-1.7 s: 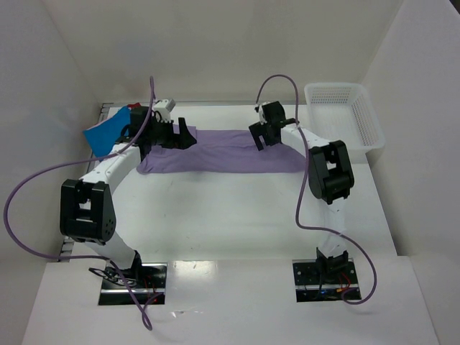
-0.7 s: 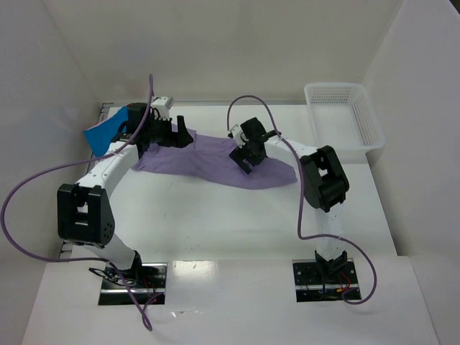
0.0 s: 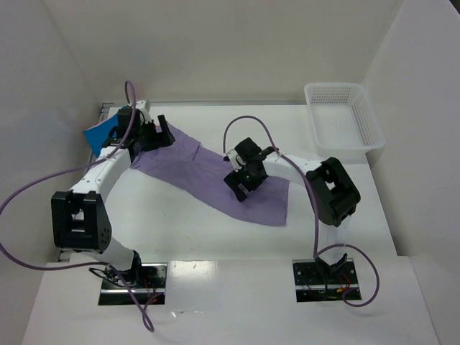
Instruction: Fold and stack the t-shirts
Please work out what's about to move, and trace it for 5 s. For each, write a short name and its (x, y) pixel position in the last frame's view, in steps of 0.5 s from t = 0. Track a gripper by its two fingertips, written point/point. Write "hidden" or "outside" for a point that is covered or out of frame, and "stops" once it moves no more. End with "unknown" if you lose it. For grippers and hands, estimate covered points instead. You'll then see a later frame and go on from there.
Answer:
purple t-shirt: (214, 178) (216, 179) (222, 180) (232, 180) (247, 179) (251, 179) (248, 176) (248, 176) (248, 176) (247, 177) (239, 182)
robot's left gripper: (153, 144)/(174, 139) (158, 157)/(178, 151) (171, 160)/(190, 154) (191, 149)/(210, 144) (218, 140)/(235, 140) (200, 130)/(220, 128) (247, 170)/(264, 174) (258, 187)/(274, 195) (264, 207)/(278, 219) (253, 217)/(268, 230) (226, 233)/(244, 243)
robot's right gripper: (240, 199)/(254, 185) (241, 201)/(256, 187) (244, 191)/(260, 176) (245, 182)/(262, 166) (246, 180)/(263, 165) (262, 150)/(284, 141) (273, 128)/(297, 125) (287, 108)/(312, 109) (311, 106)/(335, 110) (309, 109)/(333, 113) (280, 114)/(302, 114)

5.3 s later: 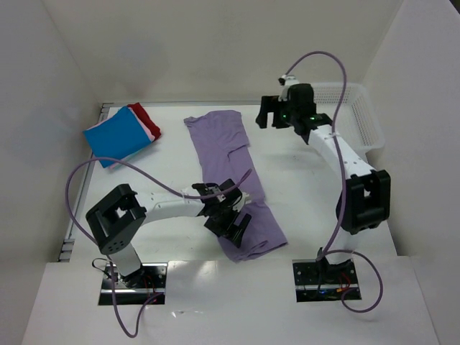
purple t-shirt: (235, 184) (235, 184) (235, 184) (239, 183) (248, 180) (251, 179) (251, 179) (251, 179) (248, 180) (240, 181) (236, 182)
robot's left gripper: (220, 236)/(239, 246) (213, 237)/(233, 247) (208, 203)/(229, 210) (206, 201)/(227, 208) (218, 204)/(238, 214) (235, 211)/(251, 223) (237, 216)/(253, 228) (233, 221)/(251, 230) (229, 225)/(247, 233) (218, 226)/(237, 232) (214, 226)/(233, 231)
robot's right gripper: (257, 120)/(277, 118) (213, 124)/(232, 119) (212, 139)/(229, 132) (214, 142)/(232, 135) (241, 132)/(260, 129) (246, 132)/(265, 129) (246, 132)/(265, 129) (246, 132)/(264, 129) (235, 132)/(253, 129) (226, 134)/(244, 130) (227, 133)/(245, 129)

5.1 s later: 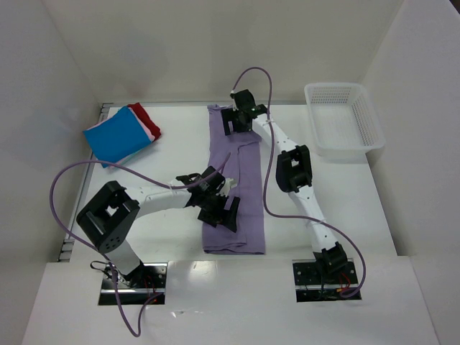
robot's left gripper: (215, 226)/(234, 231) (213, 183)/(233, 189) (194, 196)/(215, 197) (189, 220)/(210, 219) (194, 230)/(215, 229) (194, 240)/(213, 238) (197, 245)/(215, 244) (197, 250)/(212, 248) (200, 248)/(209, 247) (204, 247)/(204, 247) (205, 236)/(205, 236)
robot's right gripper: (227, 134)/(245, 130) (234, 103)/(256, 101) (253, 172)/(273, 176) (255, 215)/(272, 221) (247, 238)/(266, 242) (251, 242)/(269, 247) (248, 247)/(263, 251) (249, 247)/(262, 251) (250, 247)/(260, 250) (255, 248)/(255, 248) (254, 241)/(254, 241)

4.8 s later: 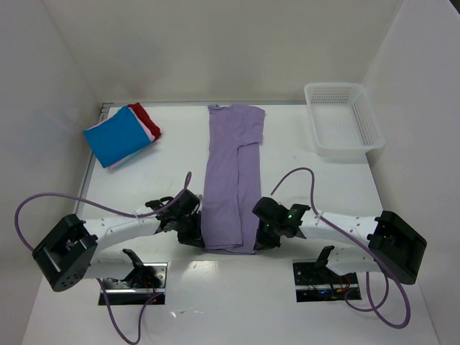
purple t-shirt: (234, 180) (233, 176) (234, 165) (234, 154) (235, 152) stops
robot's left gripper: (204, 246)/(204, 246) (206, 230)/(206, 230) (210, 199)/(210, 199) (209, 167)/(209, 167) (213, 158)/(213, 158) (211, 155)/(211, 155) (206, 150)/(213, 149) (195, 136)/(212, 133) (221, 144)/(223, 143) (211, 147)/(214, 146) (200, 139)/(208, 137)
robot's right gripper: (255, 248)/(255, 248) (250, 232)/(250, 232) (258, 190)/(258, 190) (257, 162)/(257, 162) (260, 156)/(260, 156) (257, 150)/(257, 150) (253, 146)/(258, 148) (255, 131)/(266, 135) (258, 142)/(259, 142) (256, 144)/(258, 145) (256, 145)/(258, 146)

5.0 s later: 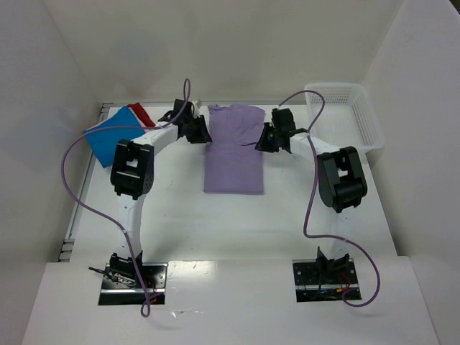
purple t-shirt: (235, 149) (235, 149) (235, 149) (235, 149) (235, 149) (235, 149) (235, 149) (235, 150) (234, 151) (231, 160) (230, 150)
robot's left gripper: (206, 142)/(211, 141) (187, 130)/(205, 127) (201, 163)/(219, 161) (200, 186)/(217, 183) (200, 189)/(215, 187) (201, 189)/(213, 187) (205, 189)/(212, 188) (208, 190)/(208, 190) (211, 198)/(211, 198) (209, 193)/(209, 193) (204, 154)/(204, 154)
robot's right gripper: (256, 147)/(257, 148) (257, 145)/(263, 147) (257, 159)/(261, 161) (258, 181)/(267, 184) (258, 191)/(268, 194) (258, 191)/(266, 194) (259, 191)/(263, 193) (260, 191)/(260, 191) (259, 188)/(259, 188) (263, 185)/(263, 185) (260, 150)/(260, 150)

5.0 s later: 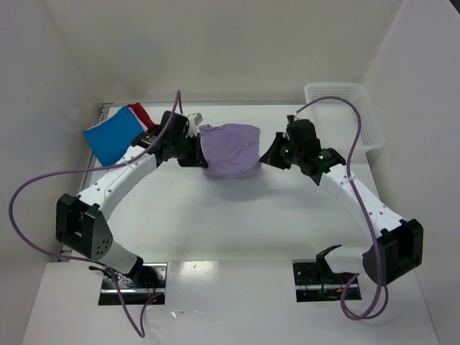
robot's left gripper: (207, 166)/(207, 166) (205, 136)/(205, 136) (208, 126)/(208, 126) (206, 119)/(210, 119) (193, 118)/(210, 116) (214, 106)/(215, 106) (209, 122)/(211, 122) (201, 121)/(206, 120) (185, 115)/(203, 113) (195, 124)/(209, 124) (200, 144)/(205, 144)
robot's right gripper: (261, 159)/(261, 159) (258, 125)/(258, 125) (258, 119)/(258, 119) (258, 123)/(258, 123) (257, 117)/(268, 121) (250, 112)/(250, 112) (247, 127)/(247, 127) (254, 133)/(254, 133) (254, 119)/(262, 122) (252, 116)/(254, 117) (233, 147)/(233, 147)

